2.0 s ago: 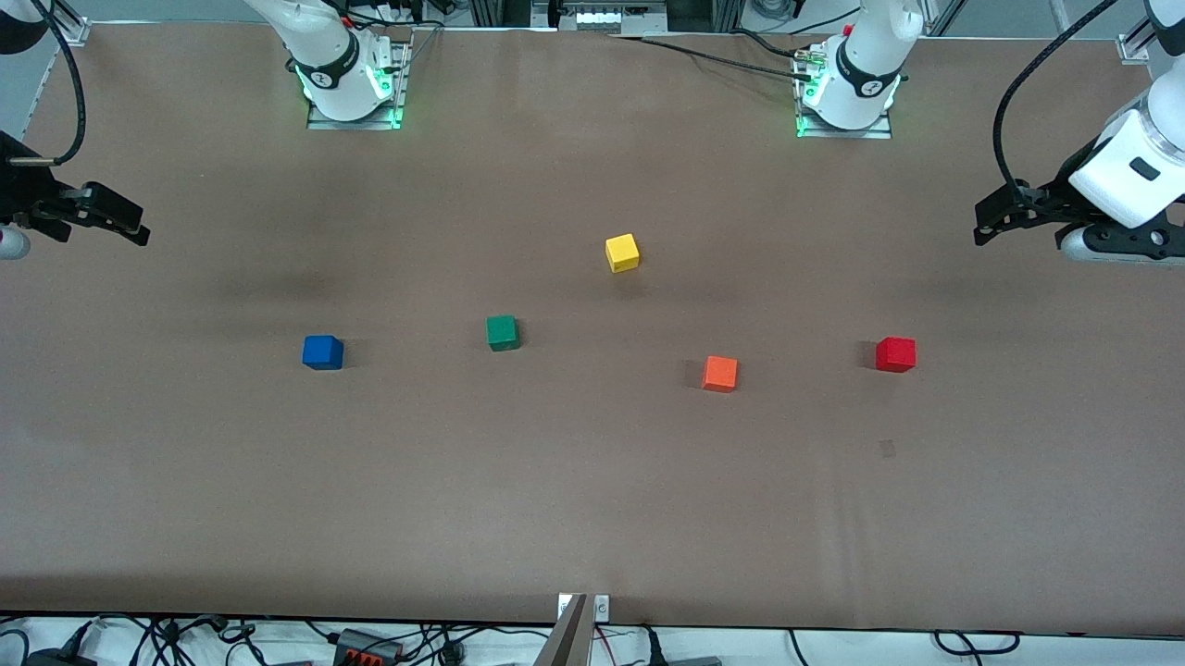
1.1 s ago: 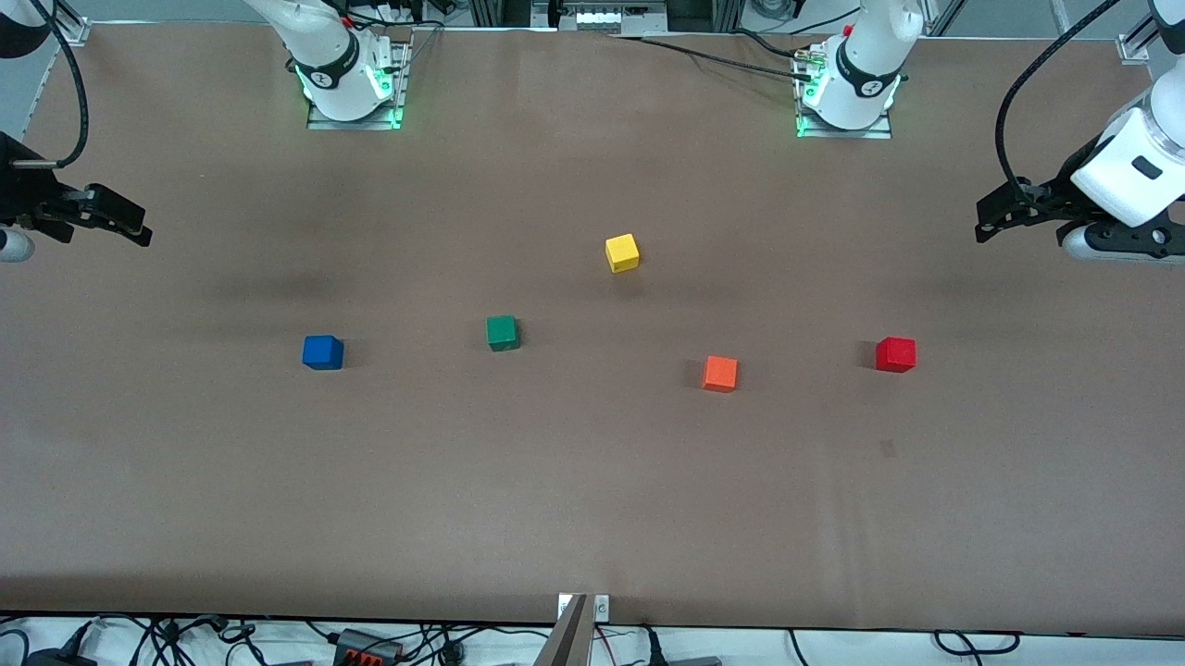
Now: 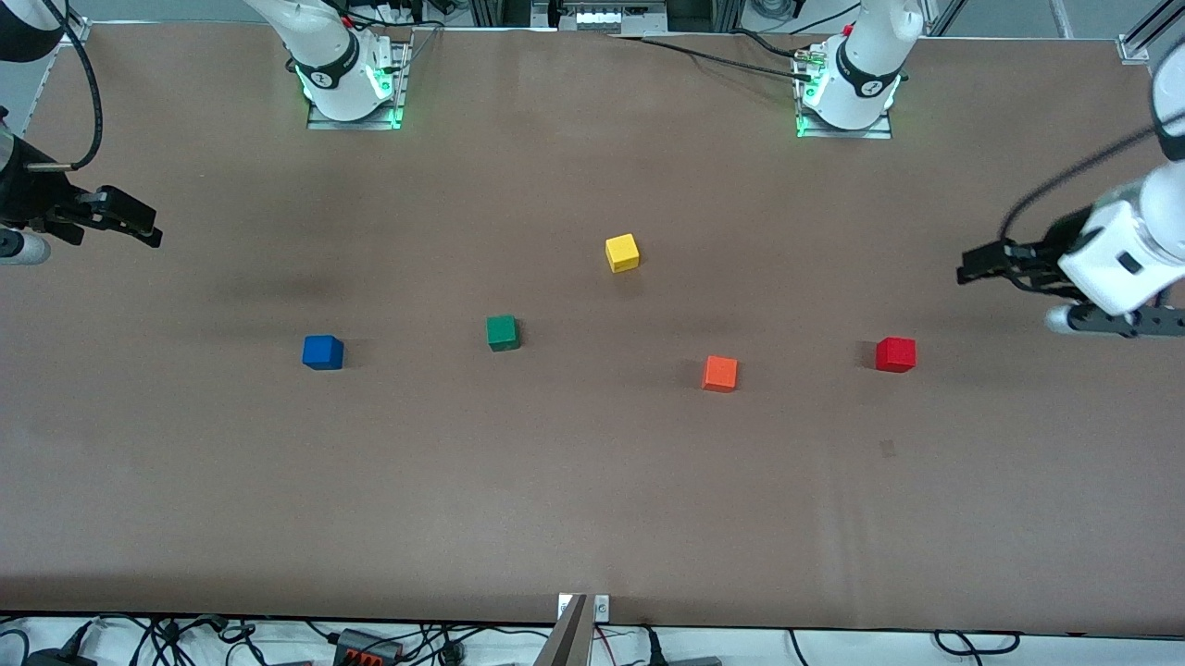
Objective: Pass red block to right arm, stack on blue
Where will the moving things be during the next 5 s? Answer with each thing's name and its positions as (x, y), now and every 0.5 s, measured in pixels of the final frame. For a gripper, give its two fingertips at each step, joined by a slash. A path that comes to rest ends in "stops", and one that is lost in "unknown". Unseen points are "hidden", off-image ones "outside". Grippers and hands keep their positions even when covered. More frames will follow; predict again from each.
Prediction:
red block: (896, 353) (896, 353) (896, 353) (896, 353) (896, 353) (896, 353) (870, 336) (825, 320) (778, 306) (696, 314) (620, 316)
robot's left gripper: (960, 276)/(1026, 280) (966, 319)/(1029, 318) (916, 351)/(972, 352) (886, 359)/(937, 363) (870, 357)/(915, 363) (878, 358)/(906, 362) (896, 316)/(928, 324) (840, 291)/(865, 312) (765, 284)/(772, 320) (697, 296)/(696, 335) (599, 300)/(604, 340)
robot's right gripper: (84, 239)/(155, 241) (88, 241)/(159, 243) (114, 250)/(184, 249) (143, 260)/(211, 256) (156, 258)/(224, 253) (242, 268)/(297, 258) (359, 271)/(397, 259) (438, 282)/(453, 276) (480, 297)/(478, 288) (493, 296)/(488, 287) (528, 290)/(517, 282)

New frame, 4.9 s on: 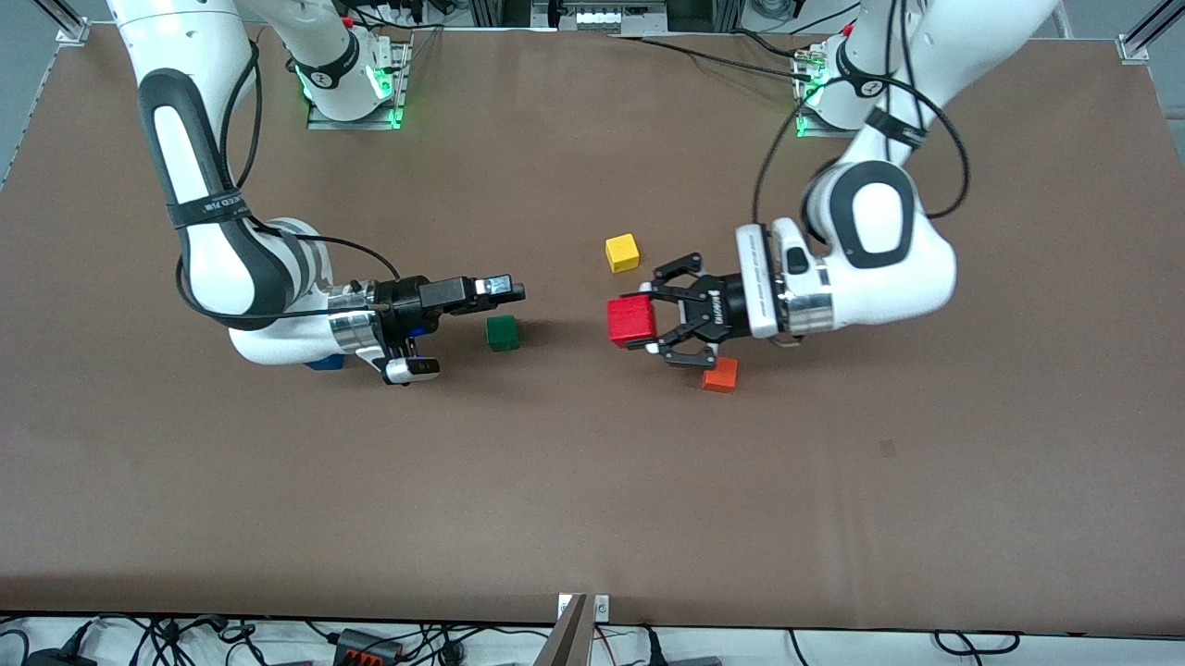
red block: (631, 320) (579, 303) (551, 295) (552, 297) (552, 298) (542, 306) (502, 322) (420, 336) (332, 350) (311, 353) (305, 342)
robot's left gripper: (622, 303)/(626, 343) (546, 283)/(553, 321) (541, 282)/(547, 319) (541, 282)/(547, 320) (541, 283)/(547, 321) (547, 270)/(559, 333) (563, 283)/(577, 348) (644, 289)/(645, 355) (697, 289)/(696, 351) (759, 299)/(771, 353) (847, 290)/(885, 335)
robot's right gripper: (524, 290)/(513, 282) (532, 298)/(520, 291) (548, 301)/(538, 294) (557, 298)/(551, 292) (559, 298)/(554, 292) (557, 301)/(551, 294) (504, 323)/(506, 314) (415, 338)/(433, 328) (312, 353)/(341, 344) (291, 352)/(322, 347) (288, 342)/(319, 339)

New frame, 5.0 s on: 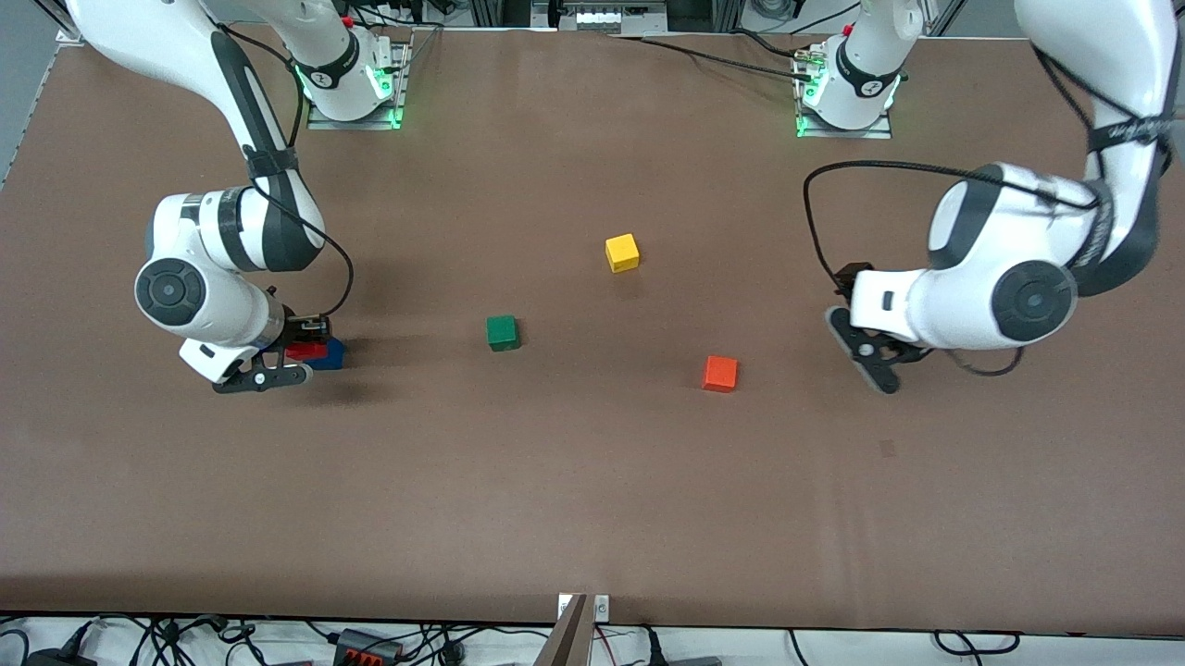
robot's left gripper: (840, 291)/(875, 338) (912, 282)/(977, 301) (974, 257)/(1049, 260) (985, 249)/(1061, 252) (983, 240)/(1059, 243) (976, 236)/(1050, 240) stops
robot's right gripper: (288, 343)/(319, 339) (281, 338)/(312, 337) (287, 341)/(318, 340) (294, 341)/(324, 340) (288, 340)/(325, 339) (263, 336)/(317, 336) (197, 328)/(262, 329) (124, 318)/(196, 324) (27, 296)/(106, 304) (31, 268)/(110, 273) (67, 231)/(140, 235)

